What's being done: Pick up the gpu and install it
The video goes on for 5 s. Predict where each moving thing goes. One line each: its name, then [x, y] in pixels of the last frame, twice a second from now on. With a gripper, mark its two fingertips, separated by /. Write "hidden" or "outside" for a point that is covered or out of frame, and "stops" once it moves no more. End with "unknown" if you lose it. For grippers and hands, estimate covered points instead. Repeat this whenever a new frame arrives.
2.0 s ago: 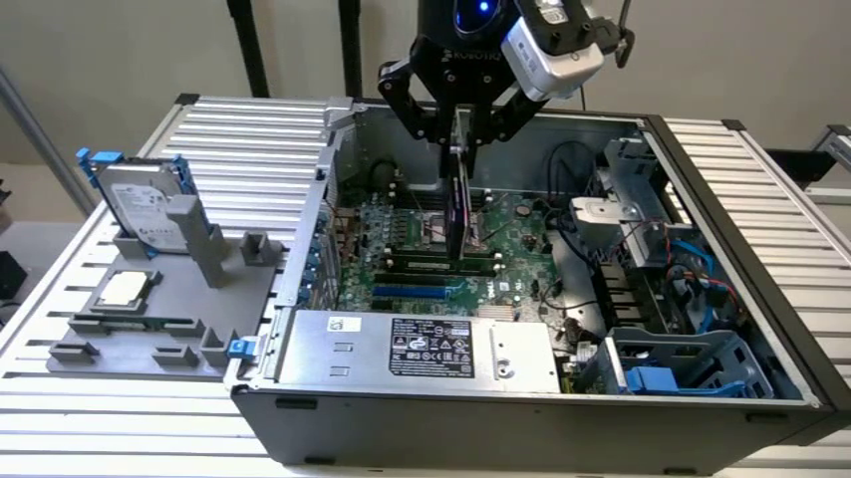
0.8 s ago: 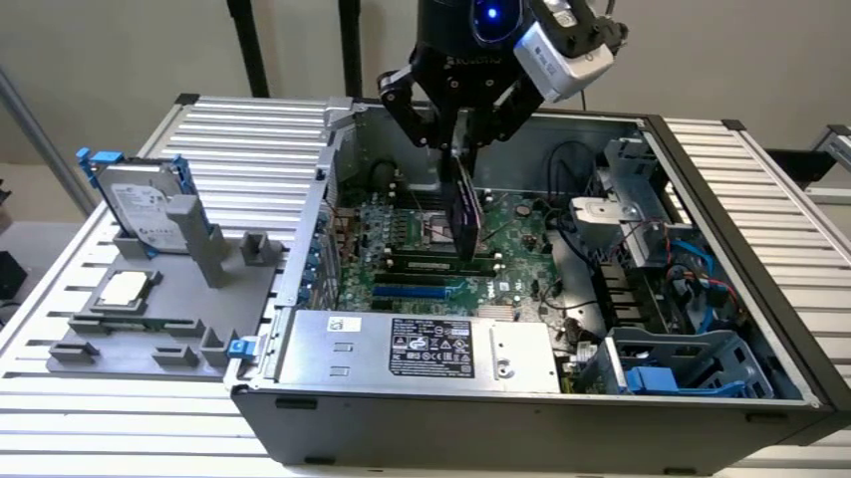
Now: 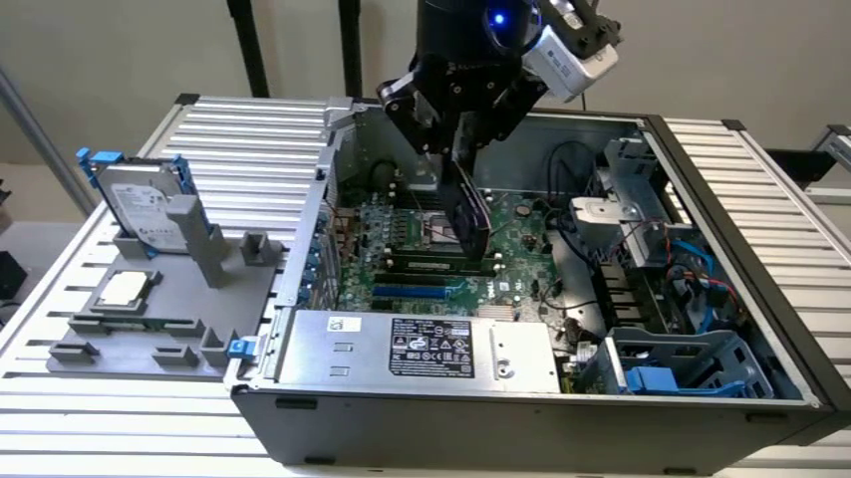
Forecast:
black graphics card: [457, 200] [456, 200] [455, 200] [453, 200] [451, 201] [449, 202] [448, 203] [446, 204] [444, 206] [443, 208] [440, 211]
gripper: [452, 178]/[452, 178] [451, 179]/[451, 179] [450, 181]/[450, 181] [449, 183]/[449, 183] [448, 187]/[448, 187] [446, 190]/[446, 190] [445, 194]/[445, 194] [444, 197]/[444, 197] [443, 201]/[443, 201] [442, 205]/[442, 205] [441, 208]/[441, 208]

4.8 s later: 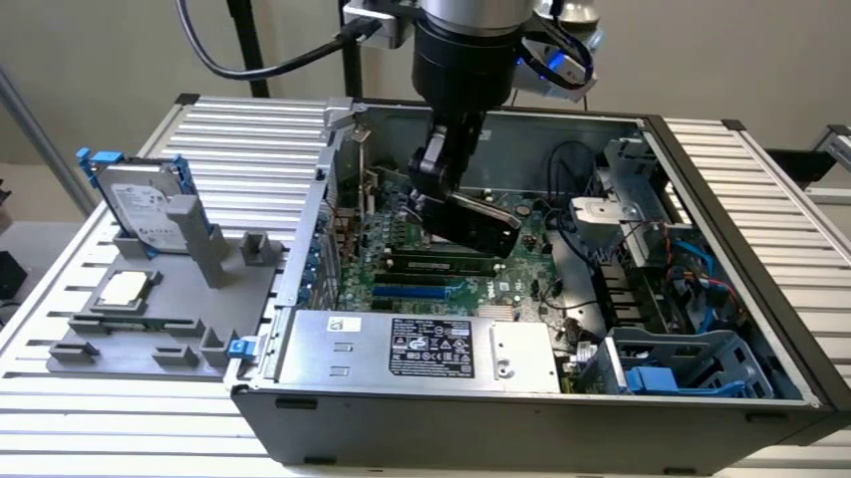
black graphics card: [441, 210] [439, 214] [436, 219] [433, 224] [429, 229] [425, 234] [420, 240] [417, 246] [415, 251] [412, 255] [409, 259]
gripper: [441, 207]/[441, 207] [440, 210]/[440, 210] [439, 214]/[439, 214] [438, 220]/[438, 220] [434, 227]/[434, 227] [425, 233]/[425, 233] [422, 239]/[422, 239] [420, 245]/[420, 245] [415, 249]/[415, 249] [413, 253]/[413, 253] [410, 257]/[410, 257]

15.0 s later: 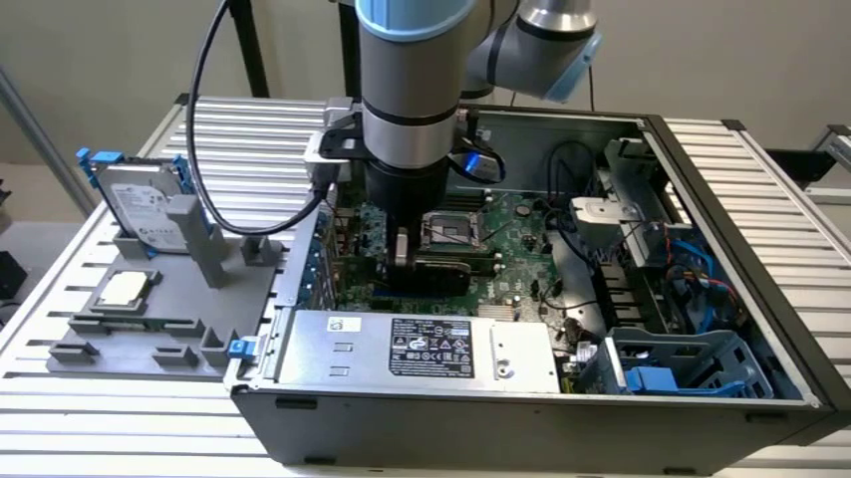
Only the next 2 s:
gripper: [401, 273]/[401, 273] [403, 234]/[399, 294] [404, 220]/[399, 280] [402, 243]/[402, 243] [403, 241]/[403, 241]

